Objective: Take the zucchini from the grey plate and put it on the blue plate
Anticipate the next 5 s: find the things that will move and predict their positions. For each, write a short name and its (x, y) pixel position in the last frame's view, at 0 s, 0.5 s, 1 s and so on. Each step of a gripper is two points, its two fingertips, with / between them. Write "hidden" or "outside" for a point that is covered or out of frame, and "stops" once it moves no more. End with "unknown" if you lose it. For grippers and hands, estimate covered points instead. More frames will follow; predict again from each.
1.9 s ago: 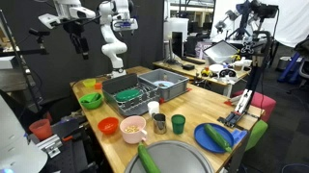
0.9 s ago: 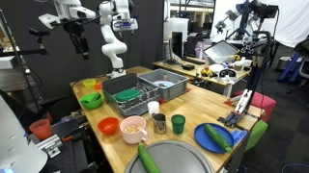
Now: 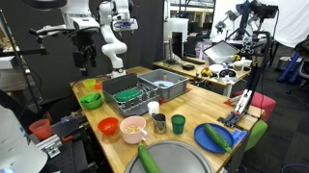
gripper: (88, 75)/(95, 67) (85, 76)/(93, 68) (87, 79)/(98, 70) (93, 89)/(112, 80) (93, 94)/(115, 86) (93, 94)/(115, 86) (96, 102)/(120, 96) (94, 115)/(119, 114) (94, 115)/(119, 114) (95, 115)/(119, 115) (105, 124)/(128, 127)

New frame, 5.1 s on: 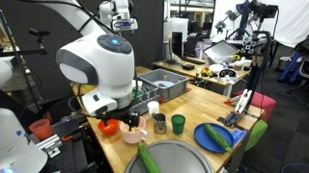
gripper: (107, 125)/(130, 129) (121, 144)/(141, 151) (121, 141)/(142, 148) (123, 144)/(143, 149) (131, 156)/(152, 157) (141, 159)/(162, 157) (140, 160)/(161, 157) (140, 162)/(160, 161) (143, 165)/(160, 165) (148, 167)/(157, 167) (144, 165)/(154, 166)

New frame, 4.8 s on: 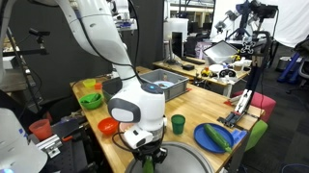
green zucchini: (149, 164) (153, 160) (163, 152) (173, 144) (184, 137) (198, 134) (212, 133) (219, 137) (219, 141) (216, 143) (215, 143)
gripper: (144, 167)/(154, 167) (150, 158)/(159, 160) (171, 142)/(181, 144) (177, 134)/(187, 136) (177, 134)/(187, 136) (185, 137)/(195, 138) (206, 134)/(216, 132) (214, 138)/(224, 135) (212, 144)/(220, 141) (207, 146)/(215, 143) (208, 144)/(215, 141)

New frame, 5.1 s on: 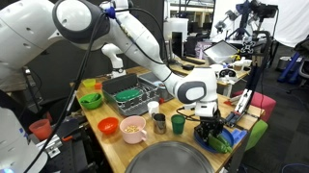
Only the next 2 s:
gripper: (208, 145)/(215, 142) (208, 145)/(215, 143) (202, 144)/(216, 139) (204, 134)/(220, 129) (195, 129)/(213, 126)

